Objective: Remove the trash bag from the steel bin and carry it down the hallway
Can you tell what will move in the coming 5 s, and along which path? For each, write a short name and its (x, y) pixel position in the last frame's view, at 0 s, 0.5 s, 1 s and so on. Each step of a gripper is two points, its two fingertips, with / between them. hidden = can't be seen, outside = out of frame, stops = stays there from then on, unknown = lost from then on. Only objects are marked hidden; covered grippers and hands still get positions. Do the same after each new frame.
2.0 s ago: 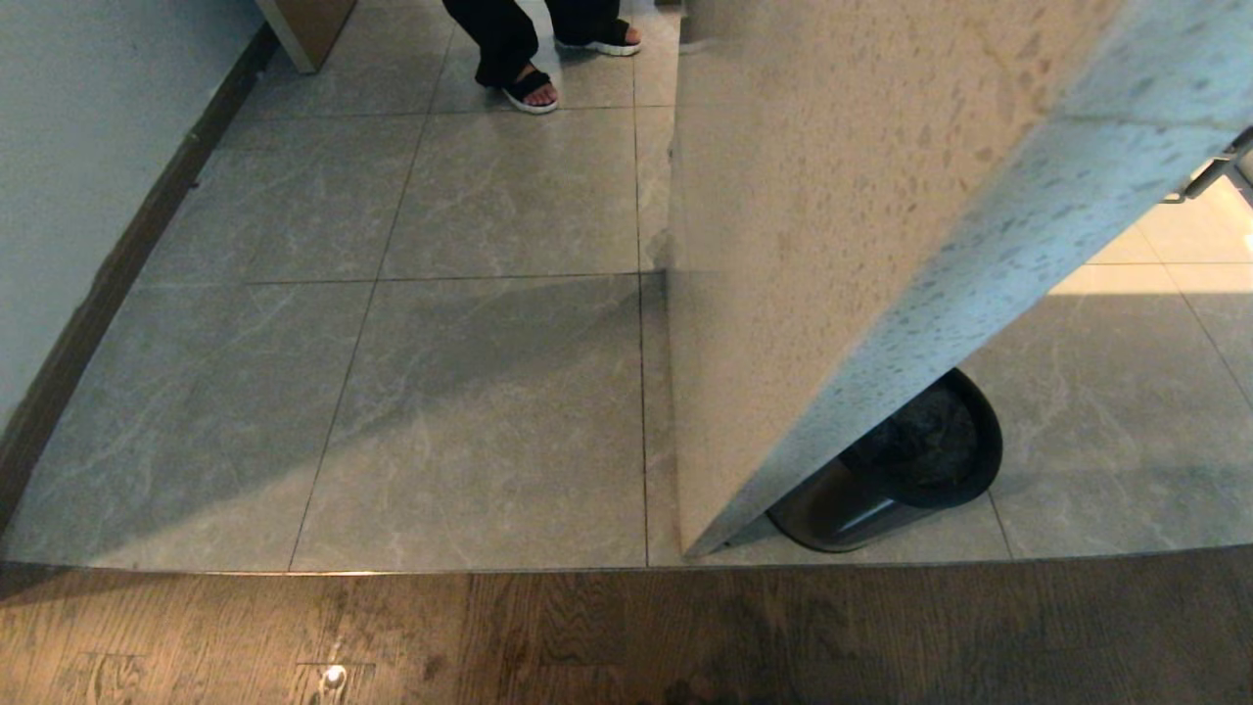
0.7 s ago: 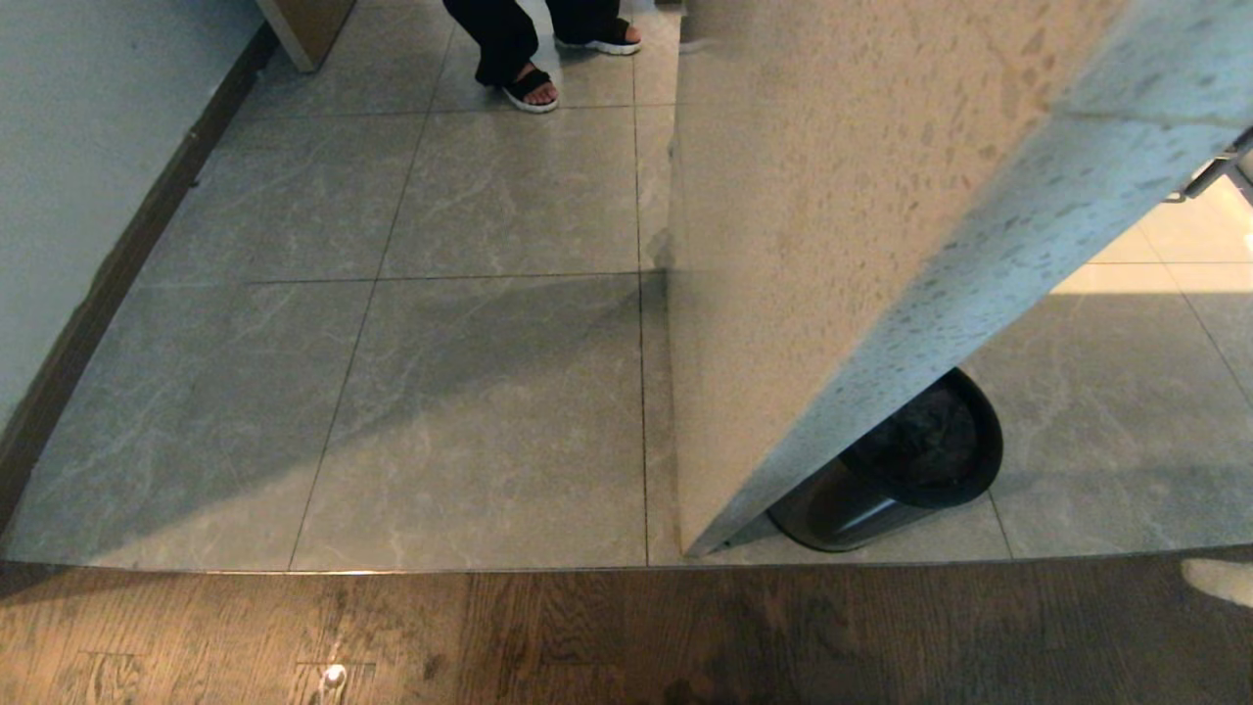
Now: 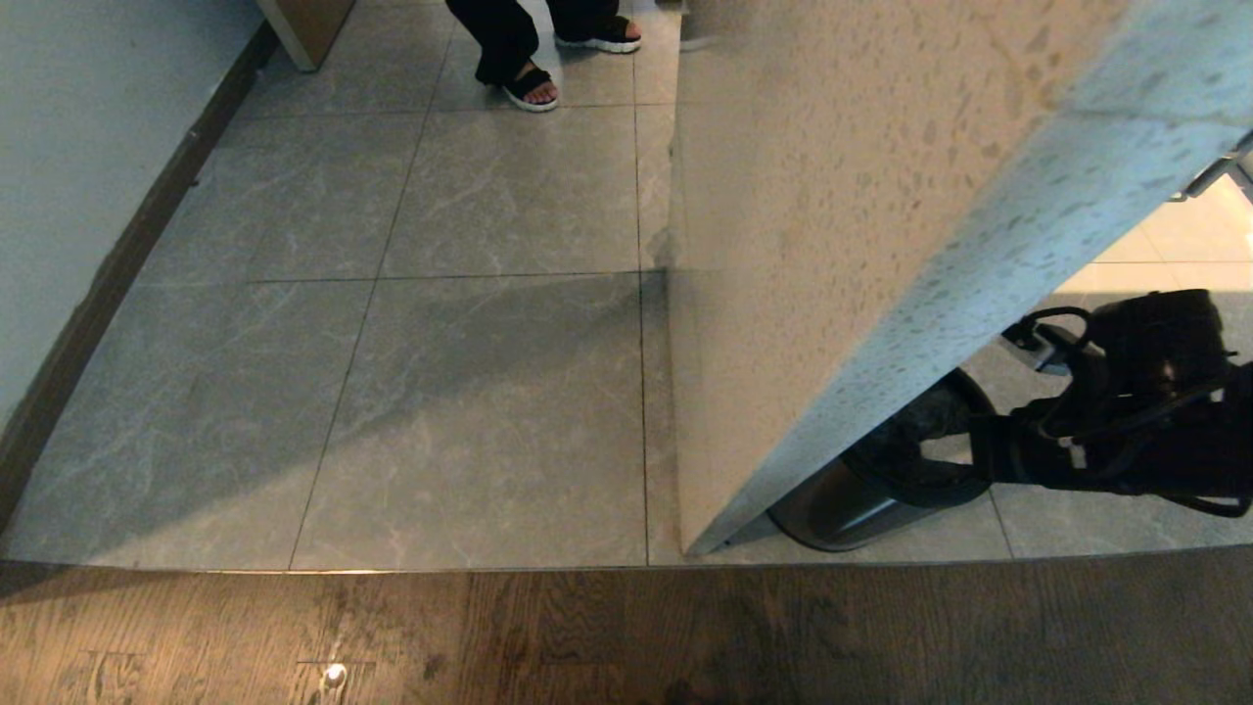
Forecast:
steel bin outer shell with black rim: (883, 454) (883, 454) (883, 454) (883, 454) (884, 457) (886, 461) (884, 474) (886, 477) (890, 478) (902, 475) (924, 469)
steel inner bin with black base: (858, 470) (858, 470) (858, 470) (858, 470) (859, 472) (861, 475) (843, 489) (830, 497) (823, 500) stops
robot's right gripper: (924, 450)/(941, 451) (848, 454)/(896, 450) (824, 461)/(883, 456) (803, 458)/(865, 450) (813, 462)/(854, 455) (829, 457)/(846, 454) (853, 444)/(867, 440) (876, 451)/(891, 446) (881, 453)/(896, 447) (899, 450)/(914, 444) (915, 446)/(931, 439)

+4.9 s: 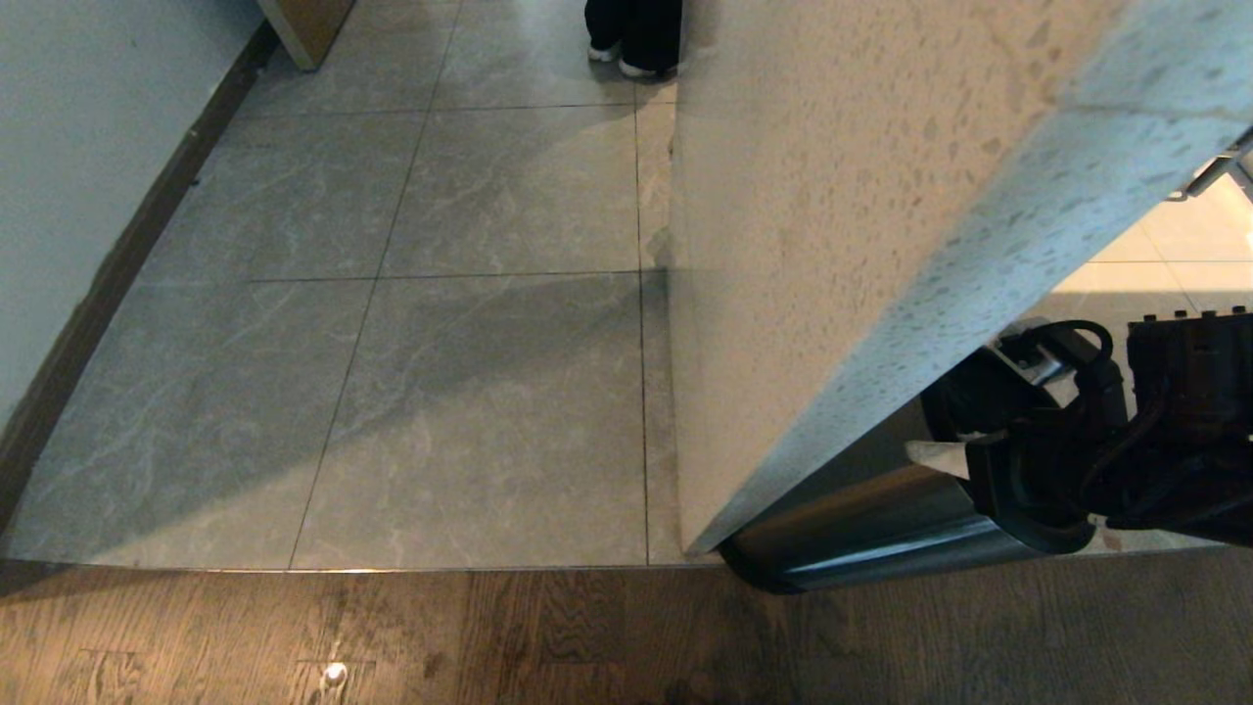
steel bin outer shell with black rim: (920, 470) (948, 463) (992, 448) (1038, 441) (1080, 469) (1102, 506) (1132, 517) (1160, 577) (1181, 625) (1160, 603) (1171, 599)
robot's right gripper: (913, 445)/(929, 439) (936, 433)/(952, 426) (997, 422)/(1014, 414) (1083, 404)/(1100, 394) (1187, 438)/(1203, 426) outside outside outside outside outside outside

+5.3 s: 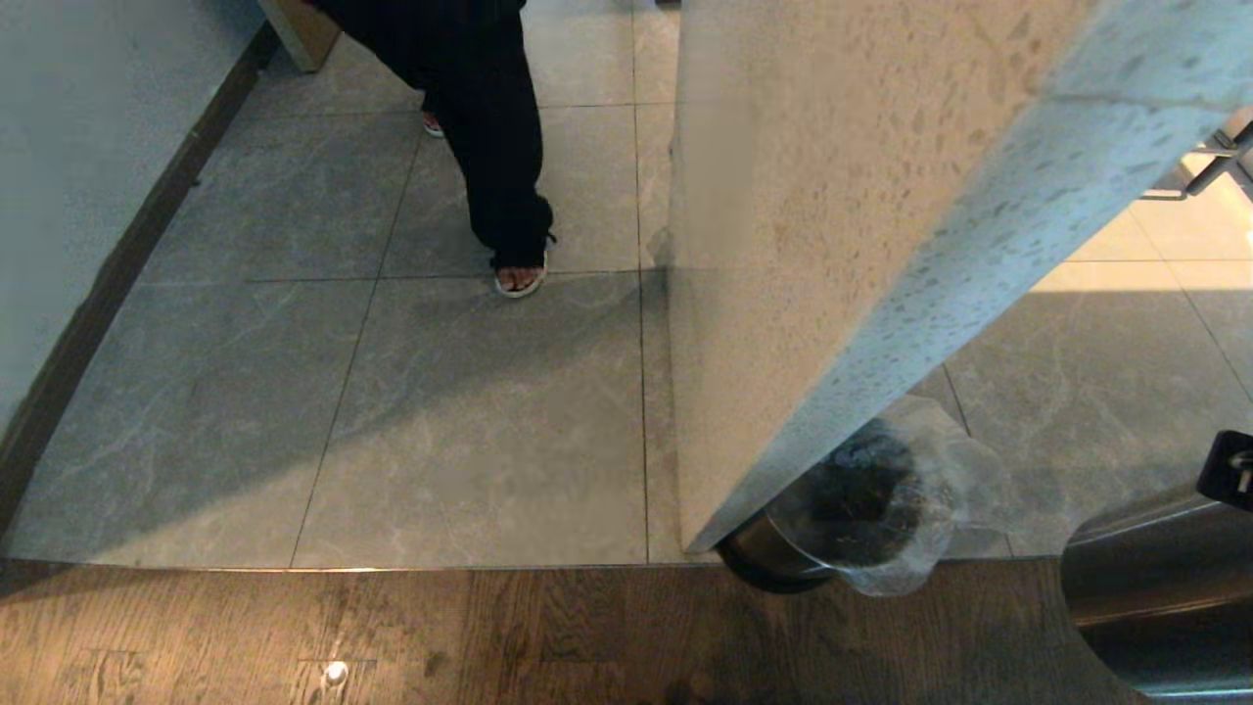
steel bin outer shell with black rim: (1177, 597) (1180, 584) (1171, 548) (1145, 475) (1137, 469) (1129, 467) stops
robot's right gripper: outside outside (1226, 433)/(1251, 442) (1160, 383)/(1182, 390) (1130, 384)/(1149, 389) (1109, 378)/(1174, 395) (1120, 361)/(1173, 373) (1087, 412)/(1090, 413) (1052, 443)/(1055, 444) (955, 455)/(998, 453) (903, 447)/(963, 445)

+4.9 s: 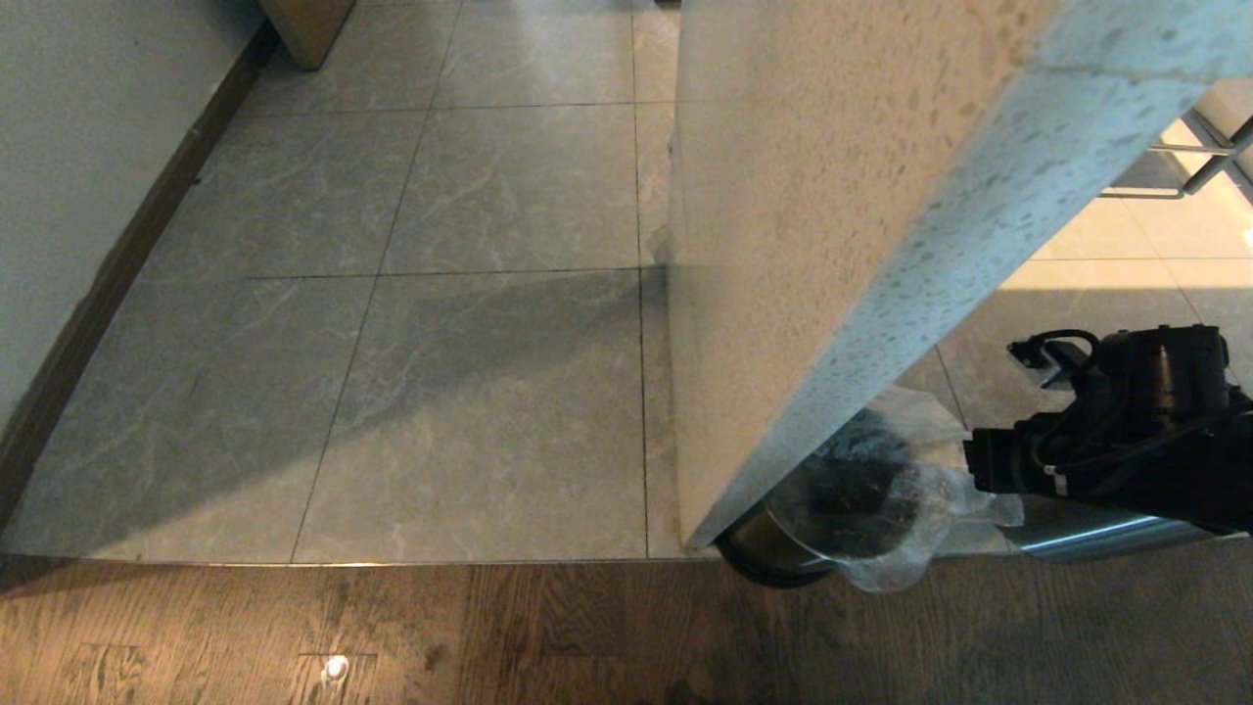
translucent plastic trash bag: (889, 490) (885, 490) (880, 490) (875, 490) (872, 490) (863, 490) (861, 493) stops
robot's right gripper: (913, 450)/(970, 448) (880, 428)/(944, 425) (854, 429)/(919, 425) (823, 432)/(887, 428) (804, 451)/(869, 440) (787, 465)/(850, 448) (780, 472)/(842, 453) (773, 466)/(836, 449) (767, 468)/(828, 448) (779, 466)/(812, 454) (801, 455)/(802, 455)

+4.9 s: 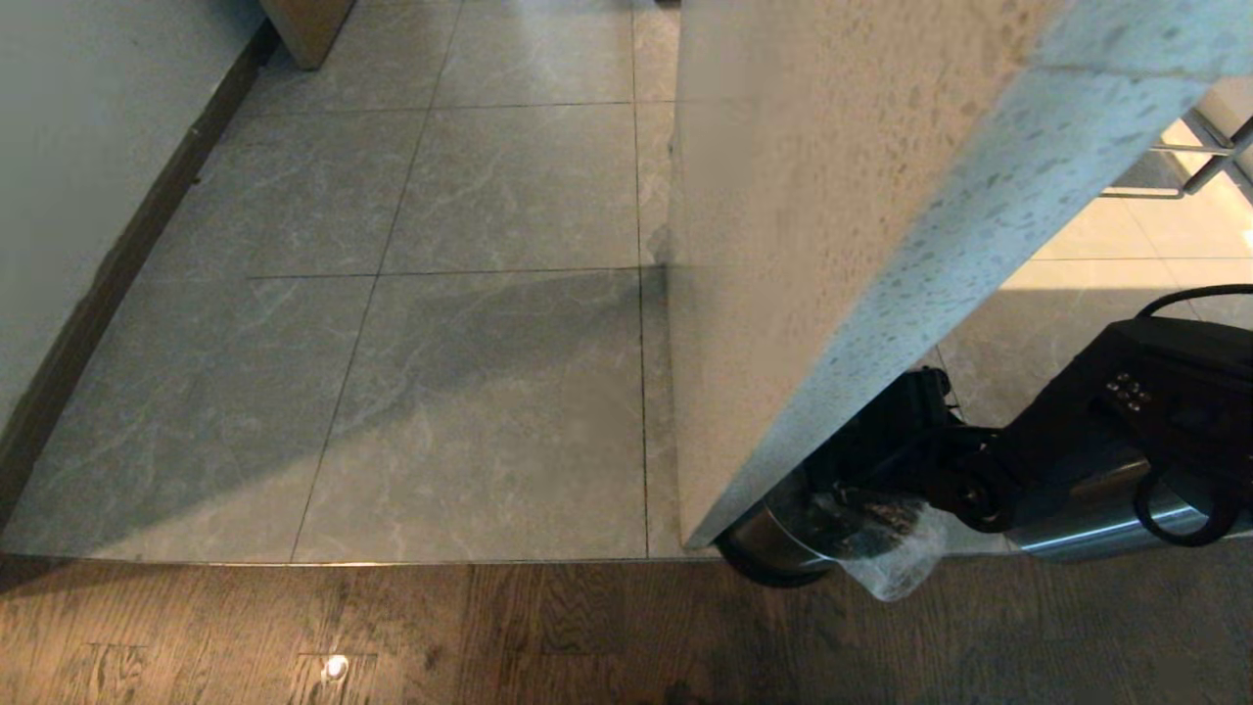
translucent plastic trash bag: (865, 501) (877, 497) (906, 495) (952, 490) (995, 478) (1046, 477) (1093, 506) (1134, 568) (1121, 628) (1120, 635) (1119, 640)
robot's right gripper: (798, 454)/(799, 454) (819, 450)/(820, 450) (873, 449)/(875, 449) (927, 424)/(929, 424) (988, 377)/(990, 377) (1078, 387)/(1080, 387) (1210, 455)/(1212, 455) outside outside outside outside

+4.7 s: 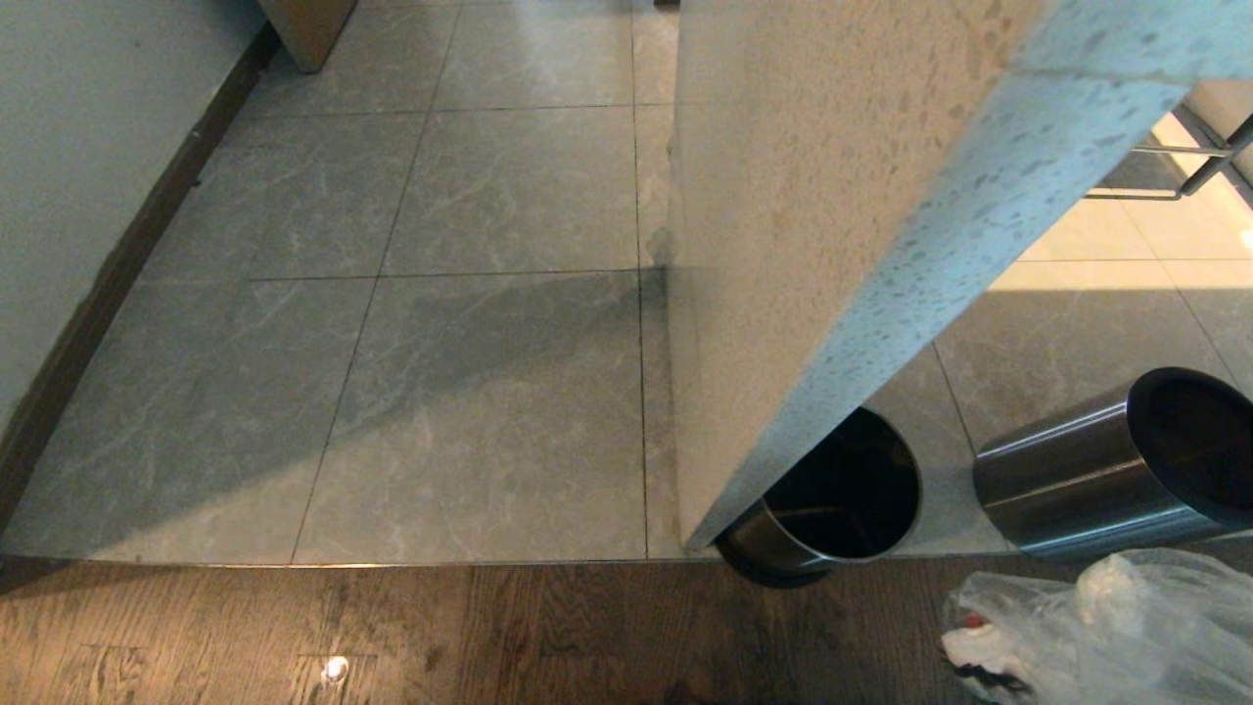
steel bin outer shell with black rim: (1124, 466) (1122, 471) (1115, 480) (1098, 502) (1081, 528) (1069, 552) (1060, 573) (1064, 583) (1095, 583) (1145, 579) (1182, 571)
steel inner bin with black base: (820, 501) (818, 504) (814, 510) (804, 529) (795, 553) (790, 578) (786, 597) (792, 605) (830, 606) (892, 604) (955, 603)
translucent plastic trash bag: (1120, 638) (1118, 642) (1116, 647) (1119, 657) (1129, 666) (1141, 672) (1154, 676) (1166, 677) (1172, 678) stops

